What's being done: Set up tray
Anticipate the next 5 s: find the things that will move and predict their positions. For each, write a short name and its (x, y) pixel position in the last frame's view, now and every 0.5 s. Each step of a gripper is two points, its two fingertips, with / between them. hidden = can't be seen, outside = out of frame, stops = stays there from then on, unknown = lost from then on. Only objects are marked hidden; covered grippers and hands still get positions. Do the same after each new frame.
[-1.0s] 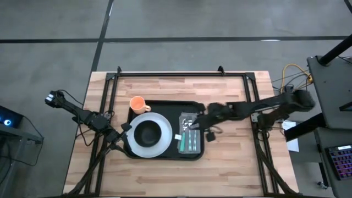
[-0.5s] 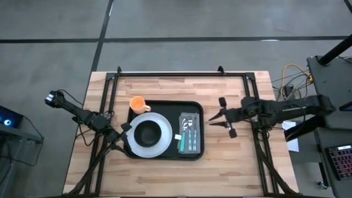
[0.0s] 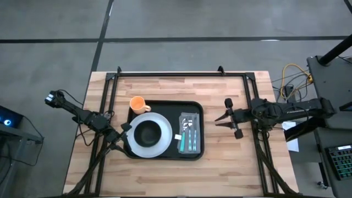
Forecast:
robot's right gripper: (215, 125)/(214, 122) (227, 123)/(227, 121) (225, 127)/(224, 124) stops

